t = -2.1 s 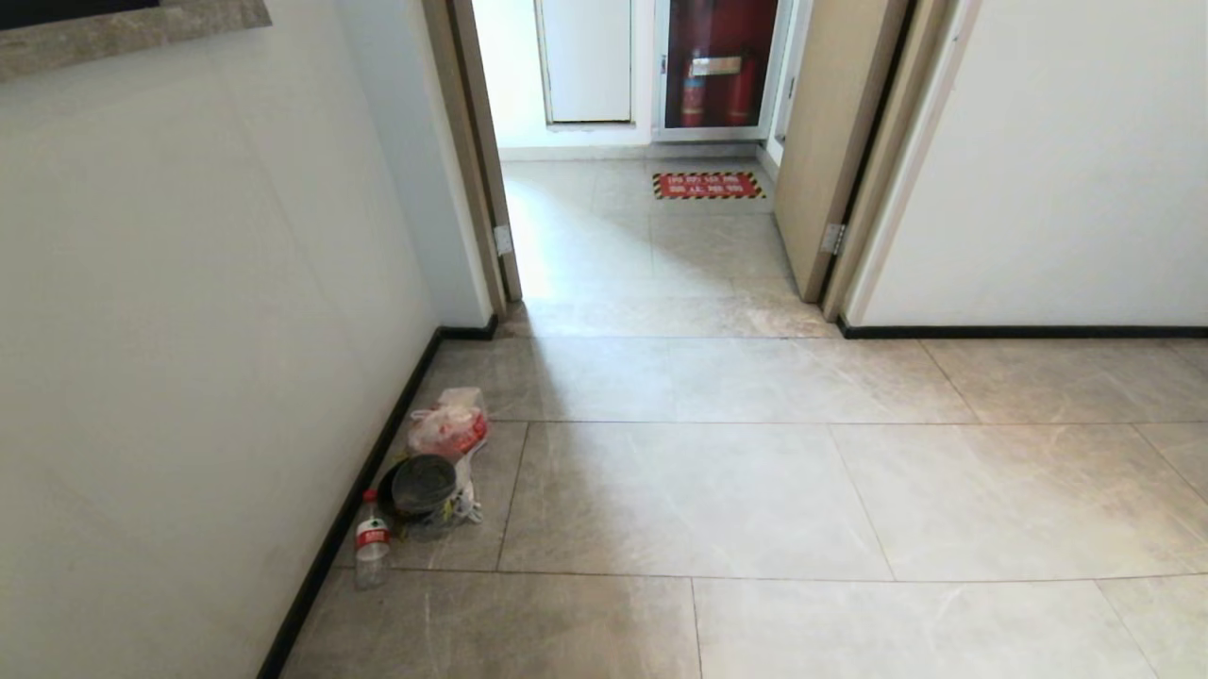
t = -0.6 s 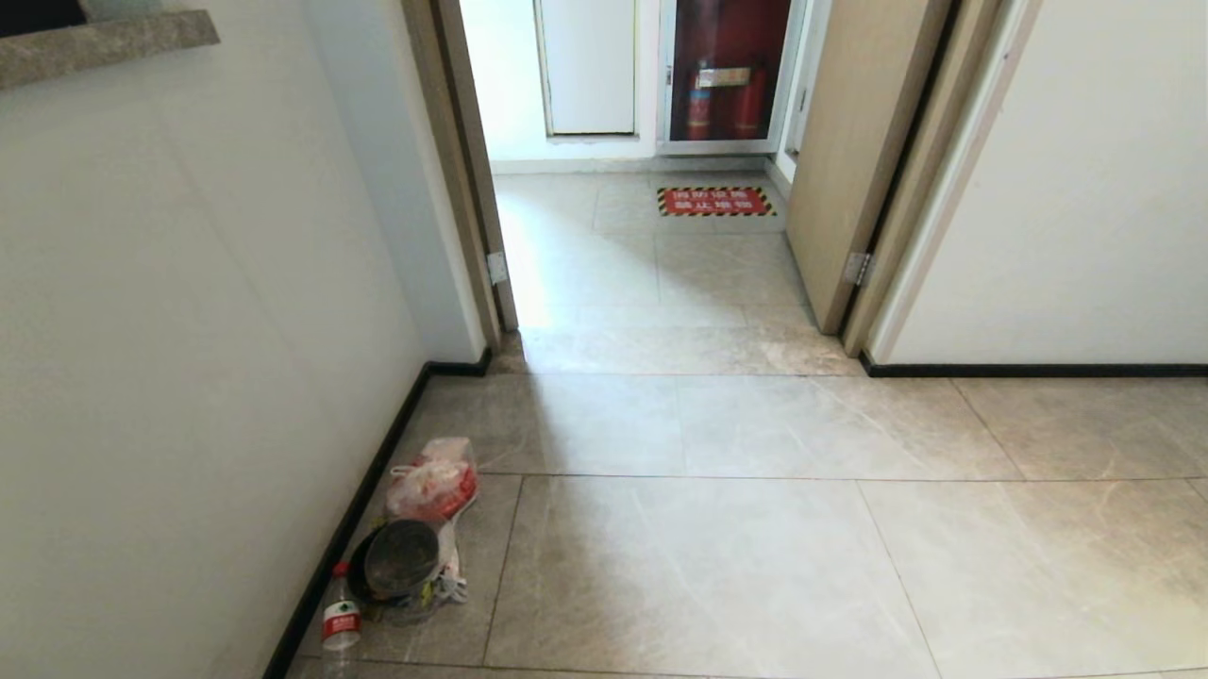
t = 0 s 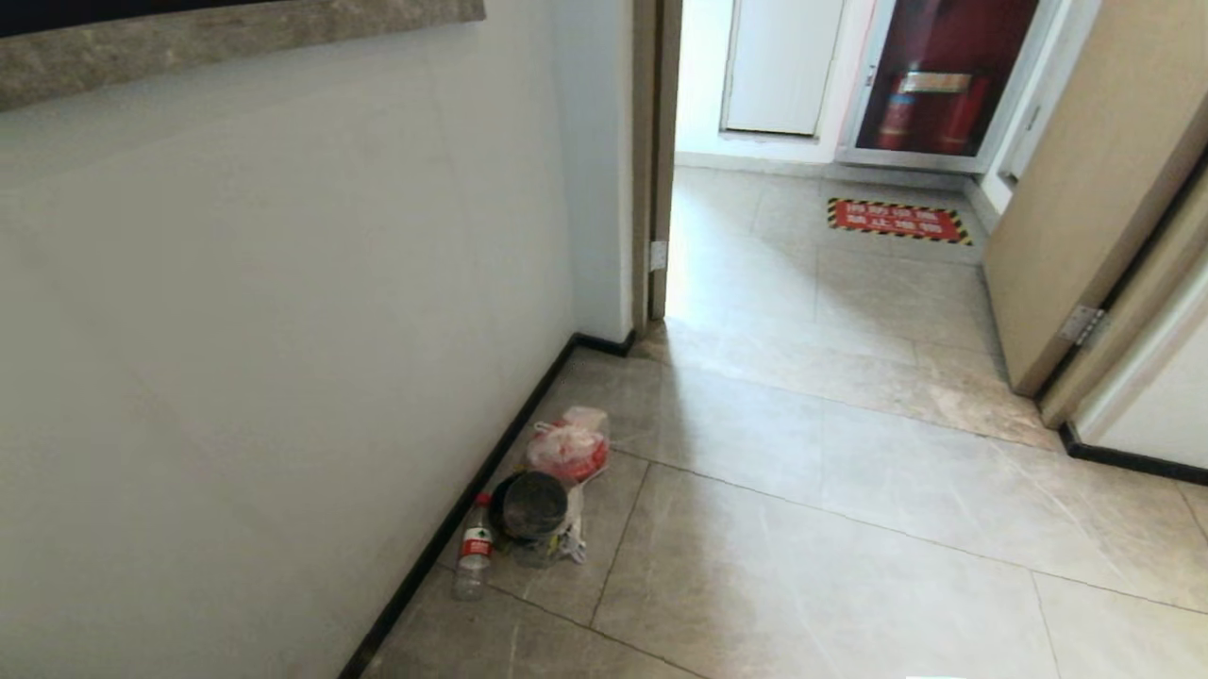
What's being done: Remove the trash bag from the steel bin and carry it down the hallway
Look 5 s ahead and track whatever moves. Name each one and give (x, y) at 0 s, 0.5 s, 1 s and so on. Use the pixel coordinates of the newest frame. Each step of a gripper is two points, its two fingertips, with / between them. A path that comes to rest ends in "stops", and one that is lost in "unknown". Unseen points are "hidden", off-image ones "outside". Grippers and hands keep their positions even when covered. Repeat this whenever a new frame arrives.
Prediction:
white plastic trash bag with green print: hidden hidden hidden hidden hidden hidden hidden (974, 668) (988, 660) (990, 649) (1022, 643)

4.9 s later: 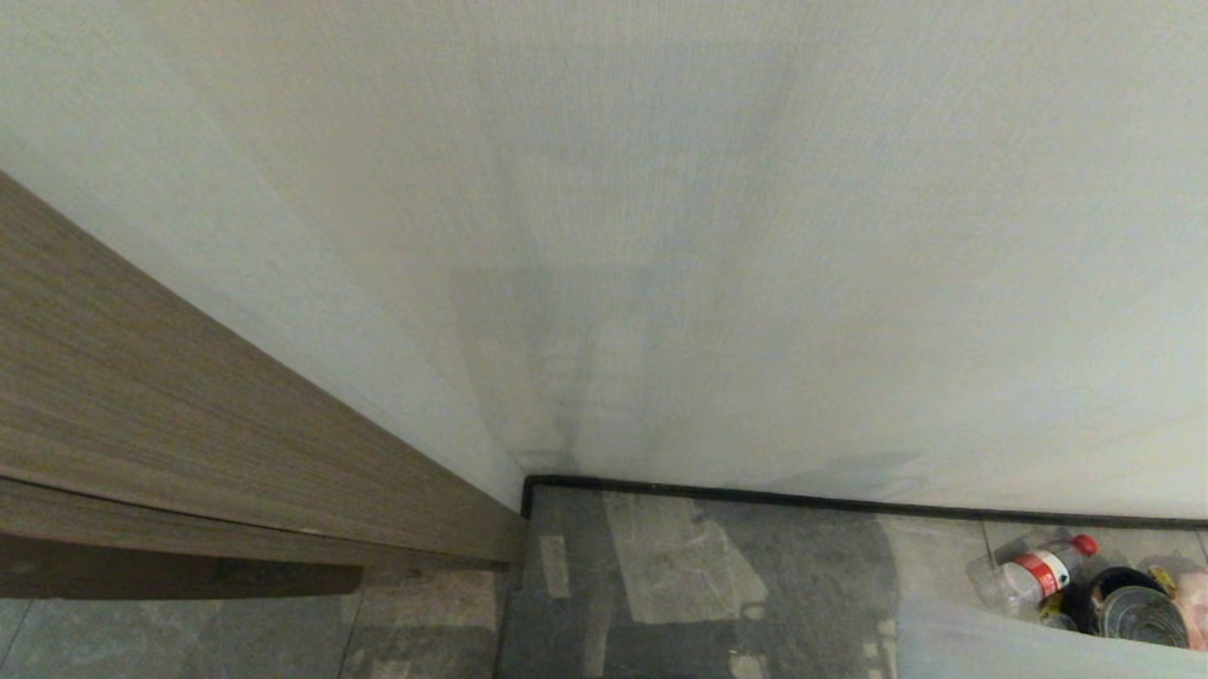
white plastic trash bag with green print: (1010, 645) (1047, 640) (1075, 639) (1028, 619) (989, 605) (978, 601) (989, 599) (999, 599) (1010, 598) stops
robot's right gripper: outside outside outside (1143, 627)/(1146, 626) (1057, 584)/(1060, 583) (1002, 579)/(1051, 559) (1043, 583)/(1136, 550) (1162, 615)/outside outside outside outside

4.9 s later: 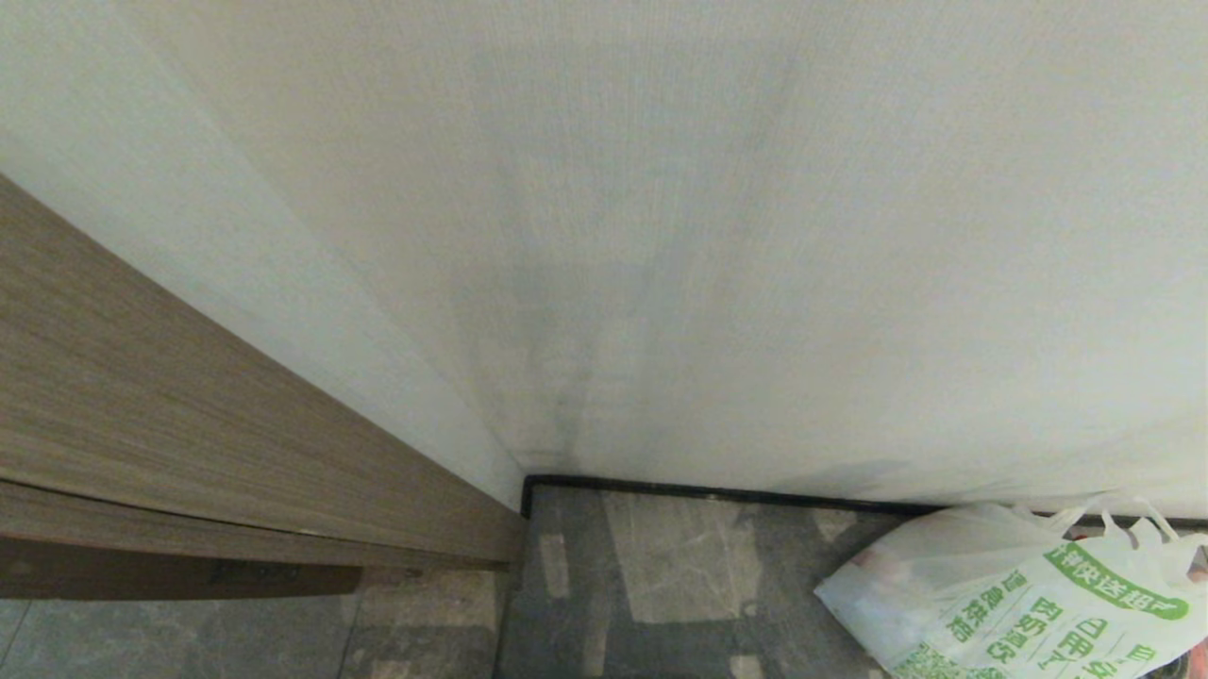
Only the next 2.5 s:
white plastic trash bag with green print: (1012, 598) (1012, 598) (1012, 599) (1012, 606) (1011, 615) (1009, 623)

